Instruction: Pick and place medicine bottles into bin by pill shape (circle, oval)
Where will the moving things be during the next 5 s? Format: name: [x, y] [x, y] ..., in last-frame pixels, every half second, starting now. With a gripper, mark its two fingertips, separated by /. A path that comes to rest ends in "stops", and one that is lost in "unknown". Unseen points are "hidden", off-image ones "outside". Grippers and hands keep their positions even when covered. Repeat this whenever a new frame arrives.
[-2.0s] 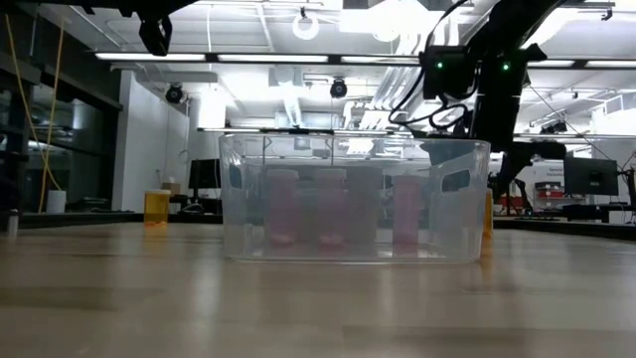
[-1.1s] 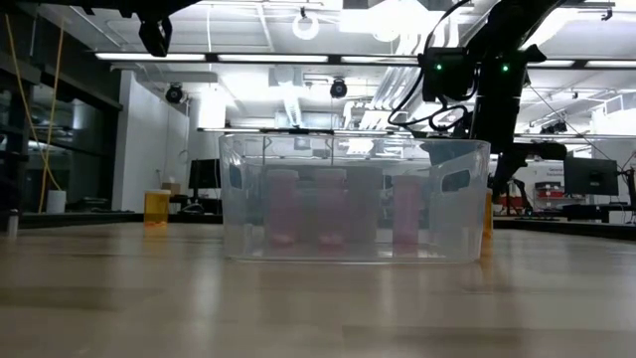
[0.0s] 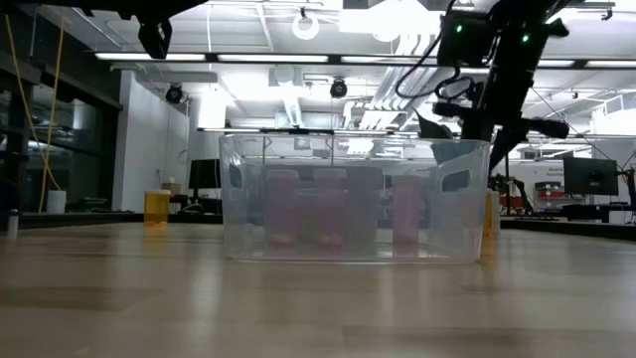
pink medicine bottle: [464, 193] [439, 137] [397, 79] [378, 90] [378, 150] [379, 209] stops
robot's left gripper: outside outside outside outside outside outside outside outside outside outside [203, 61]/[208, 50]
robot's right gripper: [469, 169]/[482, 172] [439, 112]/[449, 118] [390, 52]/[396, 63] [368, 100]/[369, 111] [363, 183]/[364, 188] [360, 182]/[362, 188] [370, 164]/[368, 172] [405, 63]/[407, 74] [414, 37]/[415, 55] [411, 18]/[410, 27] [409, 14]/[409, 15]

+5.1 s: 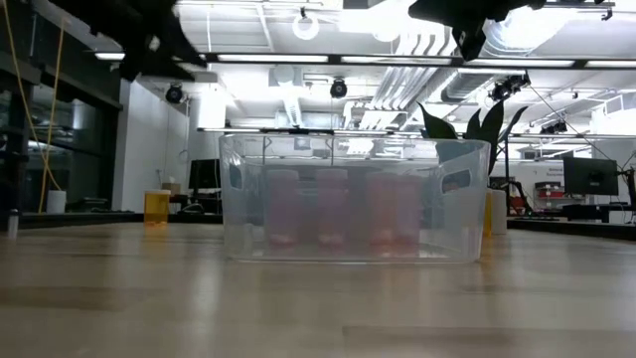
orange medicine bottle: [156, 207] [156, 207] [156, 207] [156, 207] [158, 206] [182, 181] [249, 140] [321, 146] [331, 190] [332, 199] [328, 208]
robot's left gripper: [196, 79]/[207, 67] [144, 166]/[175, 165] [142, 179]/[176, 178] [141, 196]/[176, 196] [142, 199]/[169, 199] [166, 182]/[186, 179] [252, 94]/[265, 80] [320, 138]/[331, 132] [336, 183]/[348, 181] [336, 185]/[347, 185] [333, 202]/[347, 202]
robot's right gripper: [409, 14]/[409, 15] [410, 16]/[410, 16] [413, 27]/[413, 27] stops

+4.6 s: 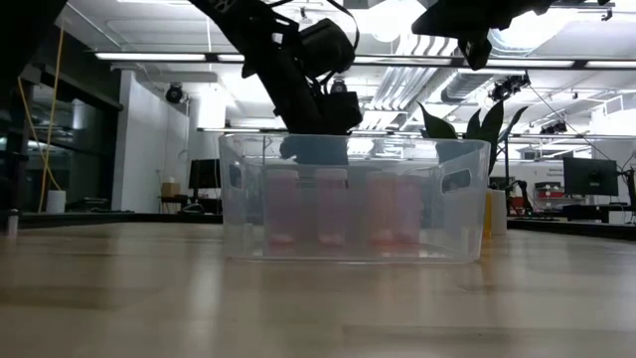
orange medicine bottle: [332, 200] [327, 210] stops
orange medicine bottle: [478, 213] [478, 213] [478, 213] [478, 213] [478, 213] [478, 213] [478, 213] [476, 213] [473, 213] [469, 213] [463, 213]
robot's left gripper: [336, 186]/[347, 185] [334, 202]/[349, 201] [335, 166]/[351, 161] [326, 20]/outside outside outside outside stops
robot's right gripper: [412, 30]/[412, 30] [412, 30]/[412, 30] [412, 30]/[412, 30] [412, 30]/[412, 30] [412, 30]/[412, 30] [406, 25]/[406, 27] [433, 122]/[448, 140] [465, 173]/[493, 181] [454, 177]/[483, 185] [451, 183]/[480, 190] [443, 175]/[470, 182]

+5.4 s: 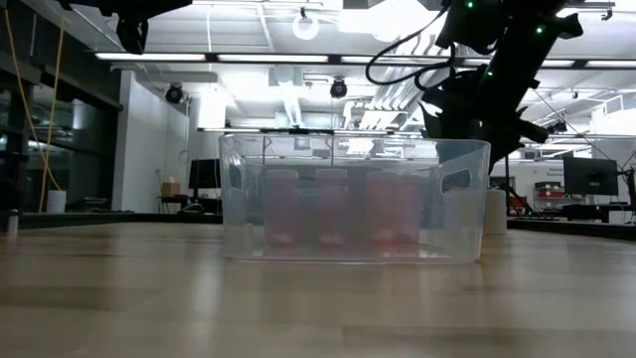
robot's right gripper: [441, 168]/[469, 175] [445, 170]/[477, 177] [448, 176]/[486, 182] [446, 193]/[485, 198] [453, 193]/[478, 196] [433, 142]/[452, 153] [459, 154]/[482, 162] [452, 183]/[475, 187] [454, 185]/[478, 189] [453, 186]/[476, 190] [450, 197]/[473, 200]

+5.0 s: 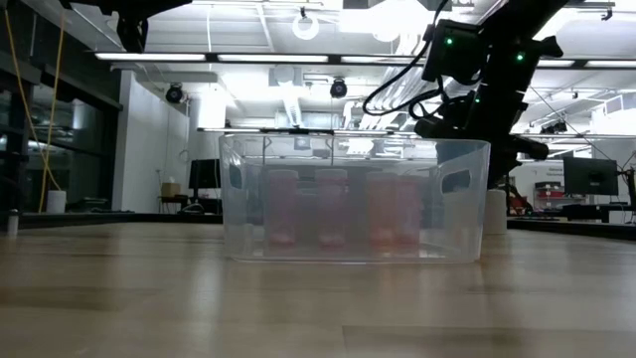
orange medicine bottle: [461, 213] [461, 213] [461, 213] [461, 213] [461, 213] [461, 213] [461, 213] [461, 213] [460, 215] [521, 224] [563, 230]
robot's right gripper: [450, 197]/[473, 200] [447, 199]/[474, 203] [448, 188]/[475, 192] [443, 153]/[466, 162] [451, 172]/[452, 172] [452, 185]/[452, 185] [456, 191]/[456, 191] [456, 178]/[456, 178] [458, 188]/[458, 188] [458, 197]/[458, 197] [483, 164]/[484, 164]

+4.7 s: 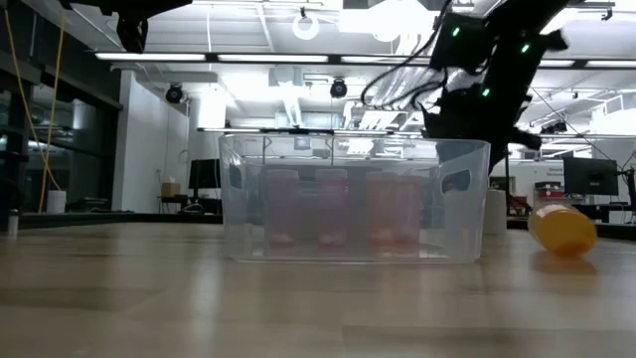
orange medicine bottle: [561, 230] [563, 230] [563, 230] [563, 230] [571, 230] [544, 213] [452, 168] [359, 123] [336, 144] [330, 180] [326, 202]
robot's right gripper: [461, 187]/[461, 187] [521, 143]/[526, 150] [581, 138]/[622, 158] [542, 179]/[611, 199] [533, 223]/[607, 243] [548, 239]/[598, 251] [440, 128]/[464, 146] [340, 110]/[355, 126] [322, 157]/[338, 167] [321, 163]/[337, 173] [331, 155]/[353, 170]

